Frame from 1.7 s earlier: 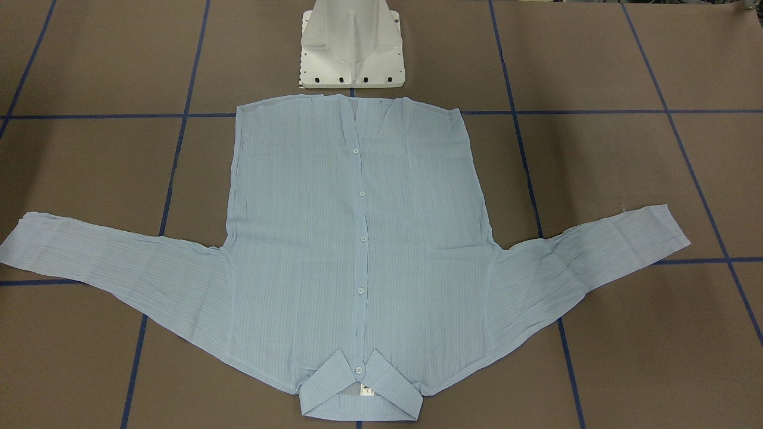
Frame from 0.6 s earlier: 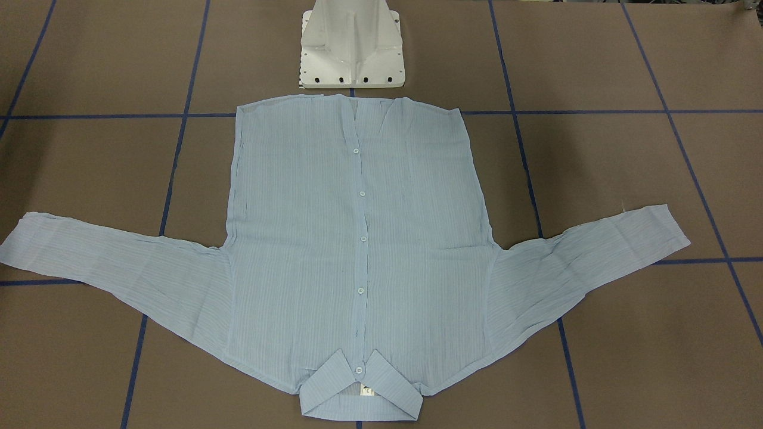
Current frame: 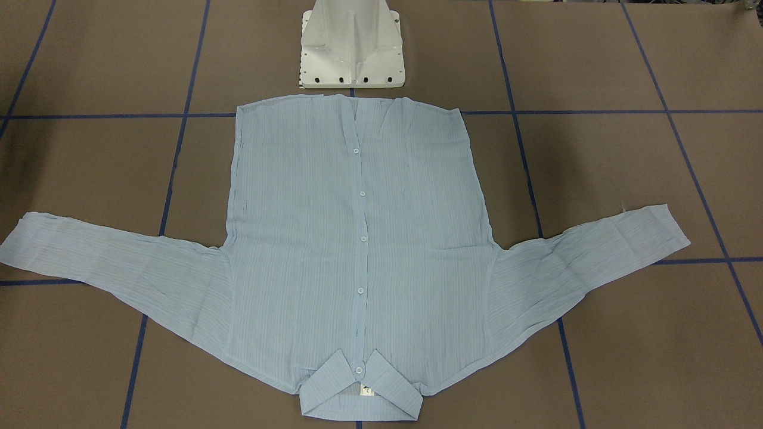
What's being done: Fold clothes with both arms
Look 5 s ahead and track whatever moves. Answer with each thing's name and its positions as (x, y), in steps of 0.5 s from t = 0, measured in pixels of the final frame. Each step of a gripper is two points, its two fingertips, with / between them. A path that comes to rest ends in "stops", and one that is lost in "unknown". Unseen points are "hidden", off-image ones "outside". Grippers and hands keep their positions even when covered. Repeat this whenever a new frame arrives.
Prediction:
light blue button-up shirt: (355, 255) (355, 255) (355, 255) (355, 255) (355, 255) (355, 255) (355, 255) (357, 255) (362, 255) (370, 256) (378, 256)
robot's right gripper: outside outside outside (14, 245)/outside (16, 248)/outside (7, 253)/(1, 254) (1, 253)/(1, 253) (3, 244)/(3, 244) (69, 232)/(69, 232) (215, 226)/(215, 226) (321, 230)/(321, 230)

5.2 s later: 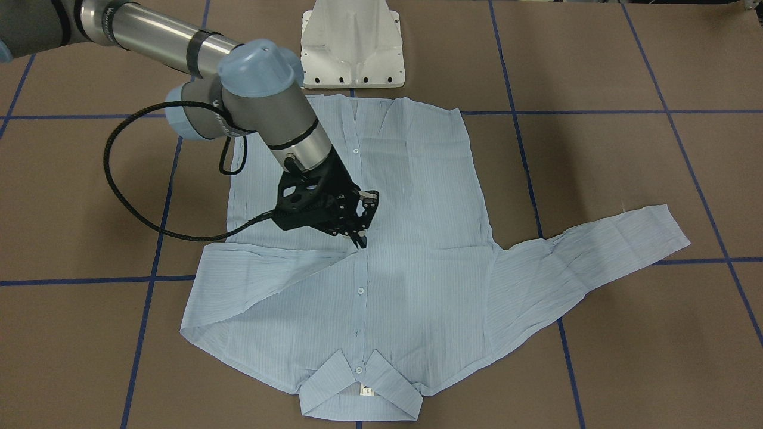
robot's left gripper: outside outside outside outside outside outside/(751, 234) (719, 225)/(690, 229) (703, 210)/(673, 217) (691, 212)/(662, 219) (680, 214)/(659, 219) (677, 212)/(659, 216)
robot's right gripper: (363, 246)/(363, 246) (416, 262)/(416, 262) (424, 269)/(423, 269) (454, 266)/(427, 272) (469, 253)/(419, 265) (421, 227)/(368, 232) (315, 209)/(261, 213) (274, 192)/(218, 197) stops

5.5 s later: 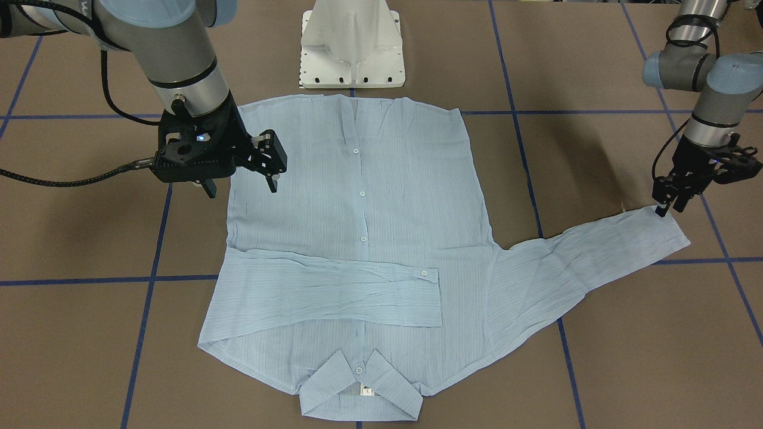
light blue button-up shirt: (384, 256) (384, 256) (384, 256) (384, 256) (382, 256) (379, 256) (373, 256) (366, 256) (358, 256) stops
robot's left gripper: (676, 211)/(659, 216) (673, 210)/(657, 214) (670, 210)/(659, 213) (663, 211)/(663, 211) (654, 207)/(653, 208) (618, 217)/(618, 217) (545, 243)/(545, 243) (429, 244)/(429, 244) (329, 226)/(329, 226) (313, 225)/(313, 225) (301, 221)/(300, 221)
robot's right gripper: (272, 190)/(217, 195) (273, 188)/(217, 194) (273, 188)/(217, 194) (272, 185)/(216, 191) (266, 186)/(211, 191) (216, 184)/(161, 189) (153, 188)/(97, 195) (136, 186)/(80, 192) (125, 184)/(72, 191) stops

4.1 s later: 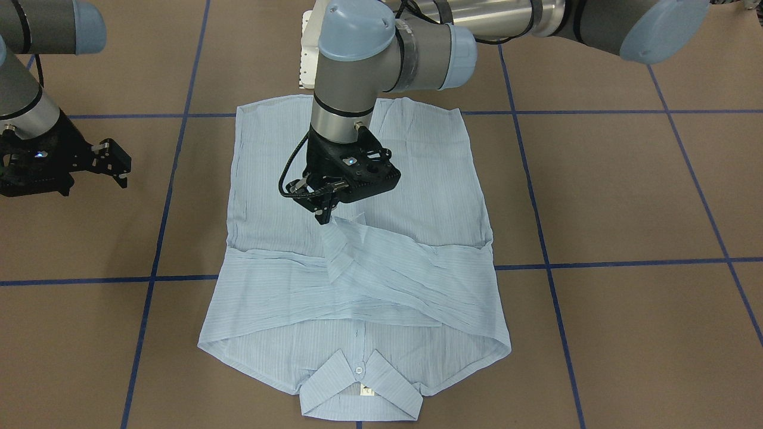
robot's left gripper: (323, 222)/(322, 222) (309, 226)/(309, 226) (295, 218)/(294, 218) (296, 210)/(259, 212) (332, 201)/(290, 202) (399, 164)/(358, 161) (429, 142)/(389, 136) (431, 130)/(390, 123) (430, 125)/(388, 118) stops
robot's right gripper: (124, 184)/(71, 192) (125, 186)/(71, 193) (124, 186)/(71, 193) (122, 187)/(68, 194) (125, 183)/(71, 190) (166, 164)/(118, 171) (219, 140)/(176, 145) (259, 118)/(220, 121) (261, 119)/(225, 120) (258, 122)/(225, 122) (257, 118)/(230, 118)

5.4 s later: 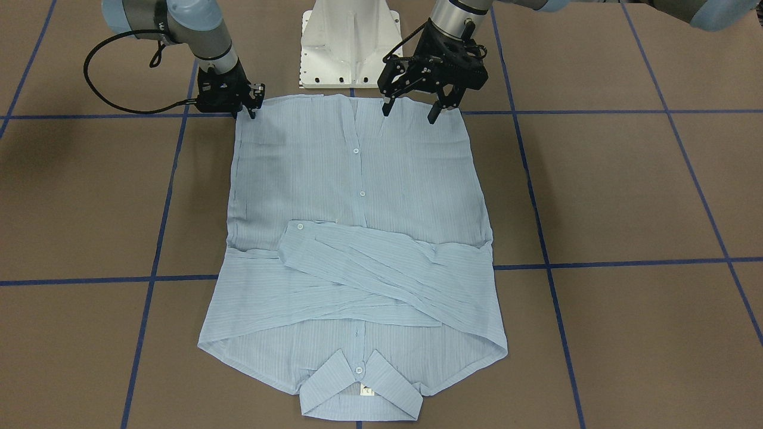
robot's left gripper: (428, 123)/(386, 115) (428, 123)/(386, 115) (437, 126)/(396, 120) (475, 130)/(438, 131) (475, 117)/(446, 120) (469, 116)/(448, 118) (467, 117)/(451, 119) (465, 116)/(451, 118) (462, 115)/(450, 116) (455, 113)/(455, 113) (459, 105)/(458, 105)
robot's right gripper: (254, 117)/(236, 117) (243, 117)/(243, 117) (247, 112)/(247, 112) (253, 109)/(253, 109) (258, 108)/(258, 108) (260, 106)/(260, 106) (260, 106)/(259, 106) (259, 107)/(258, 107) (259, 106)/(258, 106) (258, 106)/(258, 106) (249, 112)/(249, 112)

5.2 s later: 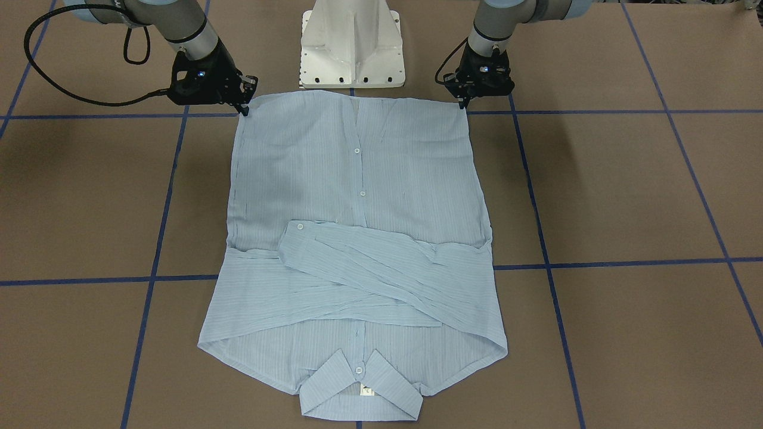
light blue button-up shirt: (356, 254) (356, 254) (356, 254) (356, 256) (356, 260) (355, 265) (355, 288) (355, 299) (354, 310) stops
robot's left gripper: (461, 107)/(461, 107) (464, 113)/(464, 113) (469, 117)/(469, 117) (474, 118)/(474, 118) (473, 120)/(472, 120) (474, 130)/(474, 130) (482, 164)/(482, 164) (511, 232)/(511, 232) (511, 286)/(511, 286) (523, 299)/(523, 299) (514, 326)/(514, 326)
robot's right gripper: (246, 114)/(245, 114) (239, 117)/(239, 117) (231, 121)/(231, 121) (225, 122)/(224, 122) (219, 125)/(219, 125) (225, 137)/(224, 137) (218, 178)/(217, 178) (175, 256)/(175, 256) (178, 306)/(177, 306) (202, 322)/(202, 322) (200, 338)/(199, 337)

